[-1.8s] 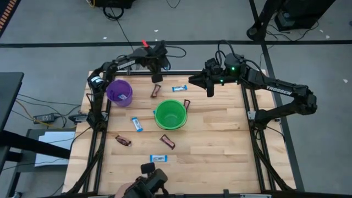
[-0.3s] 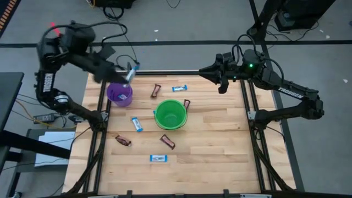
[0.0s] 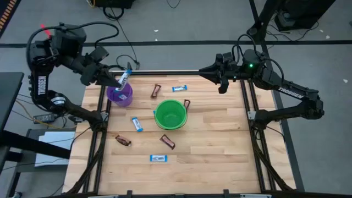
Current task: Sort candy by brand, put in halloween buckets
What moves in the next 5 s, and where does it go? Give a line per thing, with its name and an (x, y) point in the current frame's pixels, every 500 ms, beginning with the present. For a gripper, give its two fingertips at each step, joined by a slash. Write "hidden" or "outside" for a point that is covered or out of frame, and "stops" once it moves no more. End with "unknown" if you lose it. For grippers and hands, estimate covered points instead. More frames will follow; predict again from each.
blue and white candy bar: (124, 80) (119, 58) (120, 78) (120, 89) hidden hidden (121, 98) stops
robot's left gripper: (120, 86)/(120, 86) (120, 64)/(120, 64) (118, 90)/(118, 90) (117, 95)/(117, 95) (117, 90)/(117, 90) (115, 89)/(121, 92) (147, 69)/(151, 72) (145, 50)/(147, 53) stops
robot's right gripper: (199, 74)/(199, 71) (199, 73)/(199, 70) (199, 73)/(199, 70) (199, 73)/(199, 70) (200, 73)/(199, 70) (200, 73)/(199, 70) (200, 73)/(199, 70) (186, 82)/(185, 80) (186, 84)/(185, 81) (188, 74)/(187, 70) (189, 82)/(188, 79)

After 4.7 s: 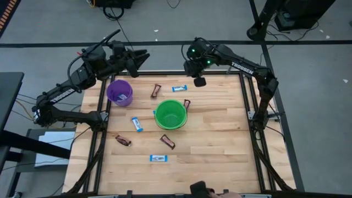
green bucket: (171, 114) (171, 114) (171, 114) (171, 114) (171, 114) (171, 114) (171, 114) (171, 114) (171, 114) (162, 115) (160, 115)
brown candy bar: (186, 106) (186, 106) (186, 106) (186, 106) (186, 106) (186, 106) (185, 106) hidden hidden (181, 116) (185, 102)
robot's right gripper: (187, 77)/(186, 74) (188, 85)/(187, 82) (189, 98)/(189, 96) (191, 103)/(190, 99) (189, 104)/(189, 99) (188, 106)/(188, 102) (186, 104)/(186, 99) (186, 109)/(186, 105) (182, 109)/(182, 105) (180, 116)/(180, 115) (184, 101)/(184, 100)

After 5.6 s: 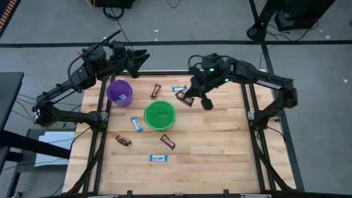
brown candy bar: (185, 98) (171, 96) (160, 99) (159, 106) (162, 117) (163, 121) stops
robot's left gripper: (146, 50)/(149, 54) (147, 52)/(150, 56) (145, 51)/(148, 55) (142, 49)/(145, 54) (142, 56)/(146, 60) (153, 72)/(157, 74) (156, 77)/(160, 77) (153, 79)/(160, 79) (151, 87)/(159, 86) (153, 91)/(161, 91) (157, 91)/(163, 91)
robot's right gripper: (183, 97)/(183, 96) (173, 95)/(172, 94) (158, 99)/(158, 98) (157, 97)/(155, 92) (158, 95)/(155, 90) (162, 84)/(160, 78) (168, 85)/(166, 79) (173, 91)/(170, 85) stops

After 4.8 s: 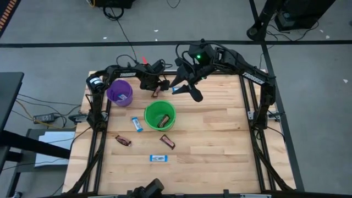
brown candy bar: (157, 91) (158, 91) (158, 88) (161, 78) (164, 77) (161, 96) (161, 105) hidden hidden hidden hidden
robot's left gripper: (156, 90)/(164, 91) (159, 91)/(161, 91) (160, 88)/(160, 88) (163, 74)/(164, 74) (165, 75)/(165, 75) (157, 110)/(156, 110) (159, 110)/(158, 110) (157, 80)/(157, 81) (157, 83)/(158, 84) (170, 97)/(170, 98) (162, 107)/(163, 109)
robot's right gripper: (173, 94)/(170, 88) (172, 94)/(169, 87) (172, 95)/(169, 88) (174, 92)/(172, 85) (187, 60)/(188, 53) (188, 57)/(189, 51) (187, 59)/(189, 52) (187, 59)/(188, 52) (187, 60)/(189, 53) (188, 61)/(189, 54) (189, 64)/(190, 57)

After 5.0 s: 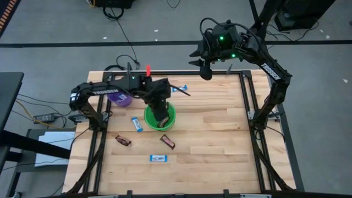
robot's left gripper: (162, 107)/(163, 109) (161, 105)/(163, 111) (166, 58)/(172, 64) (125, 39)/(131, 45) (125, 45)/(131, 51) (133, 47)/(139, 54) (129, 44)/(136, 50) stops
robot's right gripper: (189, 64)/(190, 57) (189, 64)/(190, 57) (192, 47)/(191, 39) (186, 51)/(186, 46) (186, 81)/(186, 78) (183, 85)/(183, 82) (184, 87)/(183, 81) (183, 93)/(182, 88) (181, 89)/(180, 85) (182, 84)/(181, 81) (183, 85)/(184, 80)

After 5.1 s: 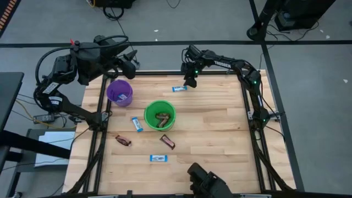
robot's left gripper: (129, 44)/(136, 50) (130, 45)/(137, 51) (131, 46)/(138, 52) (131, 46)/(138, 52) (132, 47)/(139, 53) (132, 47)/(139, 53) (132, 47)/(139, 53) (132, 47)/(139, 54) (133, 48)/(139, 54) (133, 49)/(139, 56) (134, 52)/(140, 59)
robot's right gripper: (183, 86)/(184, 80) (184, 90)/(184, 84) (183, 92)/(183, 86) (182, 92)/(183, 86) (180, 92)/(181, 86) (181, 91)/(181, 89) (181, 91)/(181, 91) (185, 87)/(185, 87) (186, 95)/(186, 92) (183, 99)/(183, 93) (189, 101)/(189, 96)

